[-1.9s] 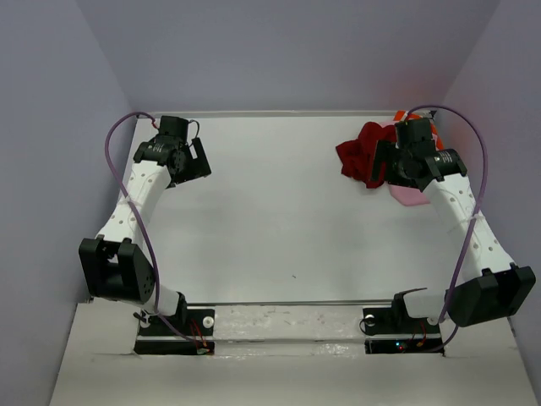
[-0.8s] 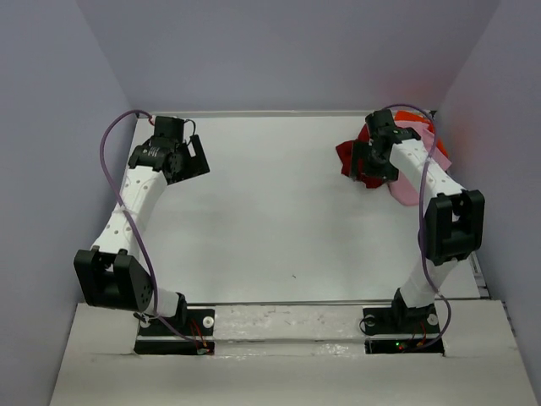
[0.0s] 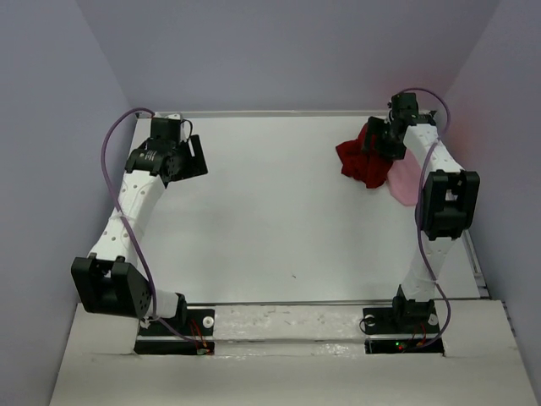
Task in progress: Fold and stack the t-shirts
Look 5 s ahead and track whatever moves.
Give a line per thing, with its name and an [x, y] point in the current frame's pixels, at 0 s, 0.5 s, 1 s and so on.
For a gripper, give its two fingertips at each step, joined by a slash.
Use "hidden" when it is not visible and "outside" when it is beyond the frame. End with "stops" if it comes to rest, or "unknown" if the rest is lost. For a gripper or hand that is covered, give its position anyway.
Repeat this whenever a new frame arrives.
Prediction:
dark red t-shirt: [369, 154] [369, 155] [370, 151] [287, 179] [396, 49] [367, 104] [339, 160] [300, 185] [284, 182] [268, 148] [268, 165]
robot's left gripper: [179, 176]/[204, 170] [183, 179]/[211, 172] [182, 179]/[210, 172] [187, 179]/[214, 171] [185, 177]/[212, 169] [184, 177]/[212, 170] [185, 177]/[213, 170] [188, 176]/[215, 169] [187, 175]/[215, 167] [184, 168]/[211, 157] [176, 169]/[202, 156]
robot's right gripper: [364, 152]/[386, 158] [374, 151]/[374, 151] [379, 113]/[379, 113] [260, 151]/[260, 151] [375, 67]/[375, 67] [333, 115]/[333, 115] [362, 130]/[362, 130] [280, 161]/[280, 161] [280, 134]/[280, 134] [266, 80]/[266, 80] [269, 94]/[269, 94]

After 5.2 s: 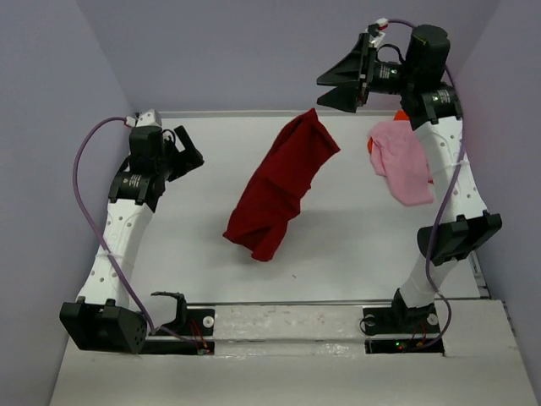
dark red t-shirt: [281, 186] [298, 233] [298, 233] [298, 233] [294, 231] [296, 232] [294, 228] [289, 210] [279, 199] [270, 201] [270, 201]
robot's left gripper: [173, 168]/[200, 155] [189, 168]/[215, 157] [219, 190]/[243, 182] [220, 191]/[244, 184] [238, 200]/[262, 195] [252, 226]/[275, 224] [242, 210]/[242, 210] [207, 207]/[207, 207] [188, 202]/[188, 202] [194, 190]/[194, 190] [194, 189]/[194, 189]
robot's right gripper: [313, 82]/[313, 100] [304, 165]/[330, 168] [319, 223]/[345, 222] [317, 215]/[319, 215] [332, 190]/[332, 190] [338, 196]/[338, 196] [364, 203]/[364, 203] [366, 178]/[366, 178] [351, 157]/[375, 162] [304, 204]/[326, 212] [297, 222]/[316, 233]

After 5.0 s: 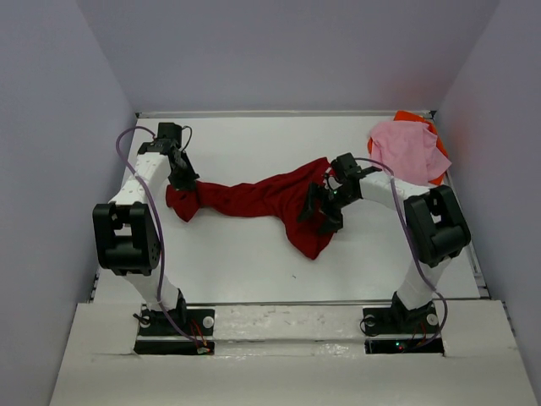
dark red t-shirt: [270, 201] [267, 201] [266, 200] [264, 198] [264, 199] [264, 199] [262, 198] [262, 206] [265, 218] [276, 202] [276, 192]
robot's left gripper: [194, 189]/[194, 189] [193, 184]/[193, 184] [188, 180]/[188, 180] [187, 182]/[187, 182] [187, 182]/[187, 182] [187, 182]/[187, 182] [187, 183]/[187, 183] [187, 181]/[187, 181] [187, 172]/[187, 172] [188, 169]/[188, 169] [189, 160]/[189, 160]
robot's right gripper: [297, 222]/[316, 233] [302, 243]/[302, 243] [307, 194]/[307, 194] [311, 212]/[327, 222] [308, 208]/[325, 215] [321, 214]/[338, 220] [302, 225]/[313, 230] [310, 227]/[310, 227] [313, 233]/[313, 233] [338, 178]/[338, 178] [330, 190]/[330, 190]

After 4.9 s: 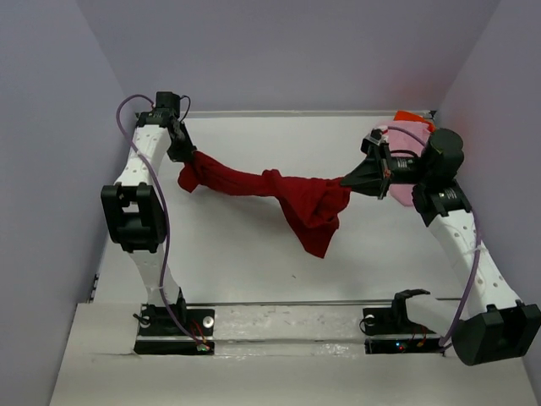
dark red t-shirt: [279, 193] [274, 170] [269, 140] [249, 144] [259, 146] [272, 124] [255, 189] [255, 228] stops
robot's left gripper: [189, 161]/[189, 161] [190, 158]/[190, 158] [176, 131]/[176, 131] [153, 104]/[153, 104] [157, 136]/[157, 136] [169, 98]/[169, 98] [177, 154]/[177, 154] [184, 203]/[184, 203] [174, 196]/[197, 179] [193, 246]/[220, 232] [197, 266]/[226, 257]
robot's right gripper: [338, 184]/[338, 184] [332, 139]/[332, 139] [354, 50]/[354, 50] [362, 80]/[362, 80] [374, 76]/[374, 76] [370, 65]/[370, 65] [337, 141]/[337, 141] [335, 227]/[335, 227] [332, 219]/[332, 219] [330, 210]/[330, 210] [329, 208]/[329, 208]

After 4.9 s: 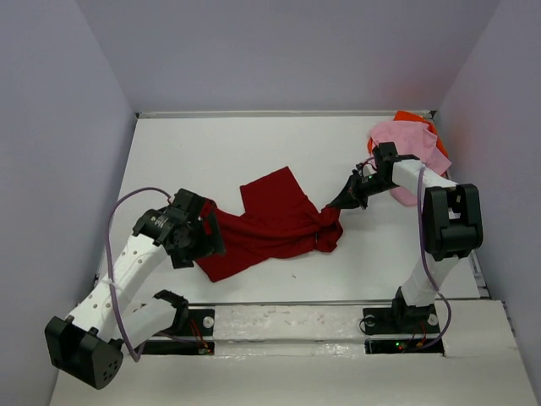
dark red t-shirt: [255, 228] [255, 228] [255, 228] [255, 228] [261, 219] [265, 198] [259, 153] [268, 149] [257, 207] [325, 229] [413, 239]
robot's left gripper: [194, 264]/[223, 254] [213, 269]/[242, 262] [206, 274]/[235, 268] [226, 270]/[226, 270] [229, 264]/[229, 264] [208, 174]/[208, 174] [179, 118]/[179, 118] [174, 115]/[174, 115] [133, 163]/[133, 163] [120, 181]/[120, 181] [118, 156]/[118, 156]
robot's right gripper: [329, 208]/[329, 208] [328, 207]/[328, 207] [327, 206]/[327, 206] [326, 205]/[326, 205] [326, 203]/[326, 203] [332, 146]/[332, 146] [368, 93]/[368, 93] [378, 96]/[378, 96] [397, 154]/[397, 154] [454, 174]/[454, 174] [510, 147]/[510, 147]

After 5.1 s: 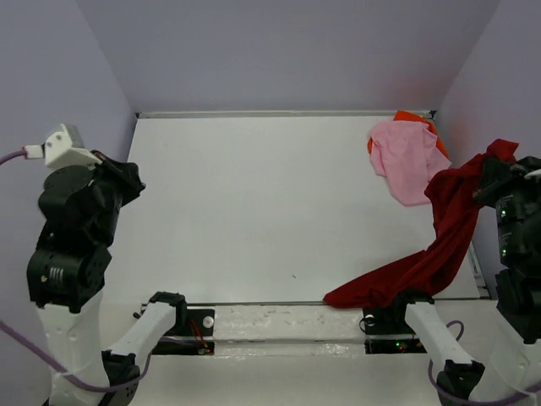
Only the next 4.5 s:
dark red t-shirt: [431, 241] [392, 239] [283, 142] [252, 167] [265, 210] [267, 229] [267, 237] [267, 237] [274, 234] [286, 233]
robot's left gripper: [136, 160]/[136, 160] [179, 167]/[179, 167] [165, 163]/[165, 163] [149, 174]/[175, 152] [183, 181]/[208, 166] [186, 217]/[214, 205] [195, 239]/[222, 230] [200, 254]/[221, 249] [221, 264]/[221, 264] [246, 275]/[246, 275]
robot's right gripper: [492, 152]/[492, 152] [368, 146]/[368, 146] [327, 25]/[327, 25] [327, 102]/[327, 102] [319, 197]/[319, 197] [325, 195]/[325, 195] [325, 196]/[325, 196] [326, 194]/[326, 194] [333, 194]/[333, 194] [336, 175]/[336, 175]

